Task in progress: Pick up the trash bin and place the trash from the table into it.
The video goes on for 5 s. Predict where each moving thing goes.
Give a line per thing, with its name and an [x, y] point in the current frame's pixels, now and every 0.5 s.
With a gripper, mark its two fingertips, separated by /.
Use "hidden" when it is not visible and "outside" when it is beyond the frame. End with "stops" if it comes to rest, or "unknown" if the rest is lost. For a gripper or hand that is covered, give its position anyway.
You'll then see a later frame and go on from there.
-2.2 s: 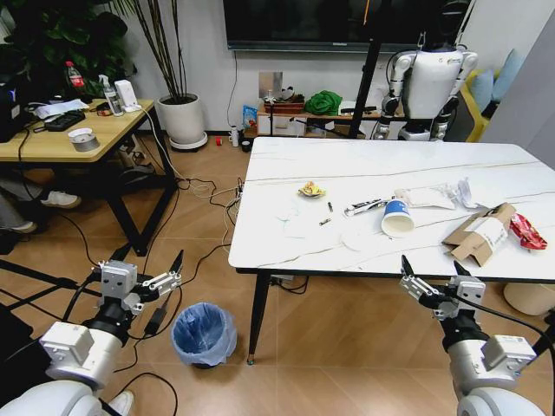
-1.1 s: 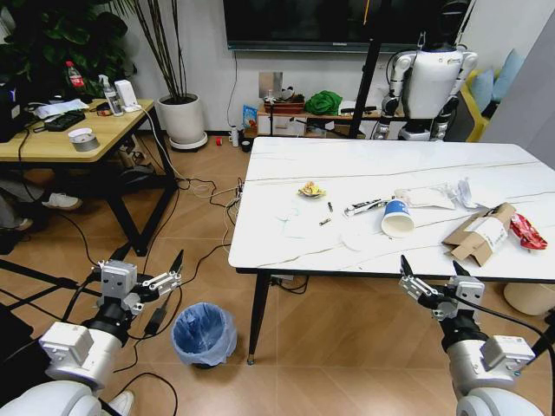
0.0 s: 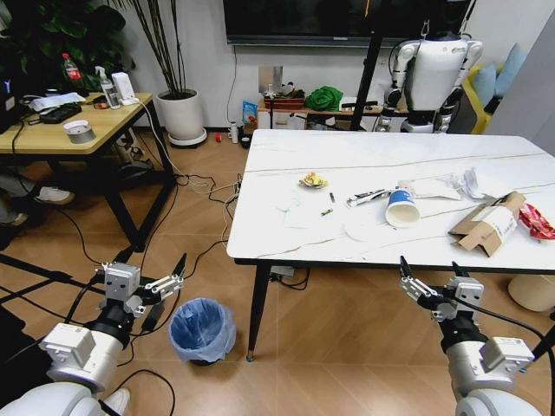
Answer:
trash bin with blue liner: [202, 331] [201, 328] [200, 326] [199, 324] [197, 322] [196, 319] [195, 317] [194, 314] [193, 311] [192, 309] [191, 306]
white plastic cup lid: [362, 228] [363, 222] [366, 215] [368, 209] [370, 202] [373, 195] [375, 187] [378, 180] [381, 172] [383, 164] [386, 155]
robot's left gripper: [141, 248]/[185, 257] [141, 249]/[185, 258] [140, 249]/[184, 259] [140, 247]/[184, 256] [139, 247]/[183, 256] [136, 244]/[180, 253] [132, 248]/[177, 255] [129, 245]/[174, 252] [135, 246]/[179, 253] [138, 251]/[181, 258] [137, 251]/[180, 259]

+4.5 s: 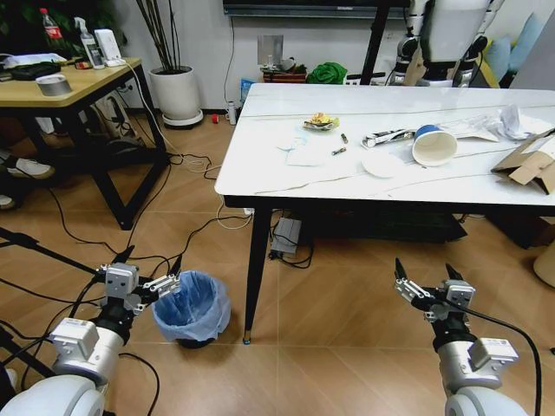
trash bin with blue liner: [192, 309] [191, 306] [190, 303] [188, 300] [187, 297] stops
white plastic cup lid: [383, 164] [386, 155] [389, 146] [393, 137] [396, 127] stops
robot's left gripper: [138, 251]/[181, 258] [137, 251]/[180, 259] [137, 252]/[180, 260] [137, 256]/[180, 264] [136, 257]/[179, 265] [105, 277]/[147, 273] [93, 285]/[131, 275] [102, 295]/[137, 283] [129, 290]/[158, 278] [131, 295]/[160, 284] [138, 299]/[166, 289]
robot's right gripper: [443, 266]/[400, 262] [444, 266]/[401, 263] [443, 267]/[401, 263] [441, 267]/[399, 264] [443, 268]/[400, 265] [441, 270]/[399, 267] [434, 274]/[394, 270] [430, 281]/[391, 279] [426, 284]/[388, 282] [429, 284]/[391, 282] [432, 285]/[393, 282]

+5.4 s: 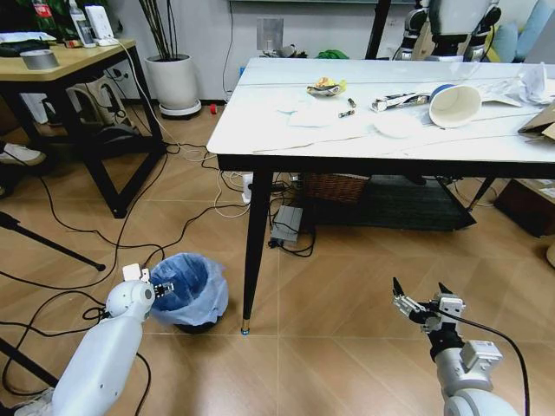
trash bin with blue liner: [188, 292] [195, 290] [196, 290] [201, 292] [201, 295] [199, 298] [200, 298] [202, 297] [203, 298] [204, 303] [206, 314]
robot's left gripper: [142, 298]/[169, 289] [147, 295]/[163, 290] [161, 288]/[162, 288] [165, 288]/[165, 288] [164, 296]/[165, 296] [157, 299]/[164, 296] [151, 298]/[172, 290] [166, 294]/[171, 292] [171, 294]/[171, 294] [159, 297]/[159, 297] [145, 298]/[145, 298]
robot's right gripper: [436, 285]/[397, 281] [434, 285]/[396, 281] [437, 280]/[398, 275] [438, 276]/[398, 270] [436, 275]/[397, 269] [436, 275]/[397, 270] [436, 277]/[397, 271] [438, 277]/[399, 271] stops

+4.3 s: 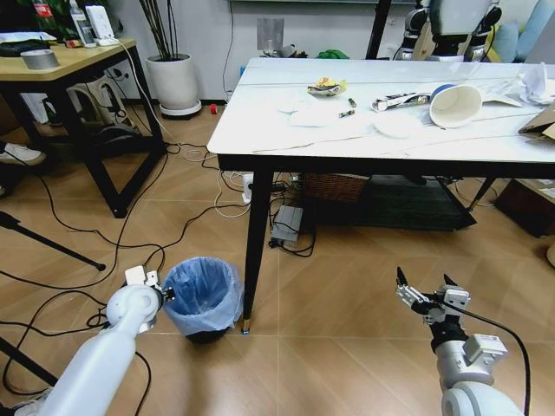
trash bin with blue liner: [203, 298] [205, 310] [207, 321] [209, 333] [218, 337] [222, 343] [219, 354] [229, 352] [235, 350] stops
white plastic cup lid: [397, 125] [397, 125] [397, 125] [397, 125] [396, 127] [393, 132] [390, 142] [386, 152] [383, 160] [380, 169] [378, 178]
robot's left gripper: [168, 296]/[168, 296] [149, 296]/[149, 296] [145, 308]/[145, 308] [159, 331]/[159, 331] [170, 333]/[170, 332] [176, 338]/[176, 338] [170, 345]/[170, 345] [185, 335]/[185, 335] stops
robot's right gripper: [441, 277]/[402, 271] [442, 277]/[402, 271] [446, 277]/[405, 272] [448, 280]/[406, 275] [451, 279]/[408, 274] [451, 280]/[407, 274] [451, 280]/[407, 275] [452, 280]/[407, 276] [455, 280]/[410, 275] [457, 277]/[411, 272] [460, 273]/[413, 268]

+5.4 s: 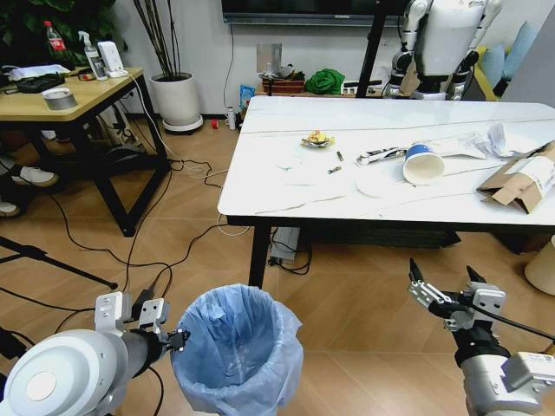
white plastic cup lid: [376, 184] [373, 192] [371, 198] [368, 205] [366, 211] [364, 218] [362, 224] [360, 229] stops
robot's right gripper: [463, 269]/[415, 263] [463, 276]/[417, 267] [466, 279]/[420, 270] [466, 279]/[420, 269] [466, 279]/[420, 269] [467, 277]/[420, 268] [457, 261]/[411, 255] [444, 249]/[399, 249] [445, 256]/[403, 250] [437, 241]/[397, 237] [414, 227]/[379, 225]

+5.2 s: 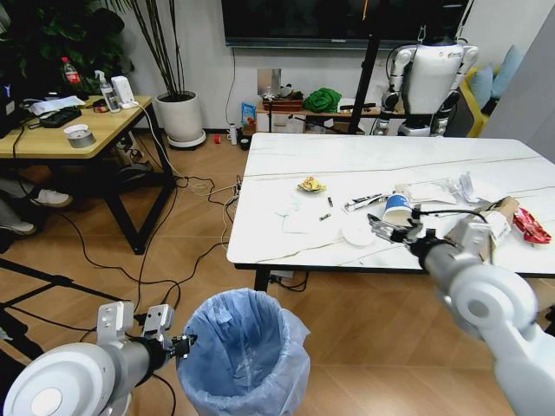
trash bin with blue liner: [244, 357] [245, 348] [245, 348] [245, 348] [244, 346] [244, 346] [242, 346] [241, 348] [241, 349] [243, 352] [243, 357]
white plastic cup lid: [358, 233] [358, 233] [360, 234] [365, 236] [360, 231] [338, 222] [284, 274] [258, 305] [242, 329] [240, 365] [240, 367]
robot's left gripper: [195, 340]/[195, 340] [197, 331]/[197, 331] [197, 331]/[197, 331] [198, 329]/[198, 329] [196, 329]/[196, 329] [197, 326]/[198, 326] [194, 328]/[194, 328] [191, 329]/[191, 329] [192, 329]/[192, 329] [194, 333]/[194, 333] [193, 326]/[194, 326]
robot's right gripper: [407, 220]/[373, 217] [386, 236]/[357, 230] [382, 237]/[366, 233] [374, 238]/[372, 237] [371, 230]/[371, 230] [352, 220]/[352, 220] [296, 267]/[296, 267] [270, 295]/[270, 295] [259, 306]/[254, 311] [282, 271]/[260, 288] [320, 209]/[289, 213]

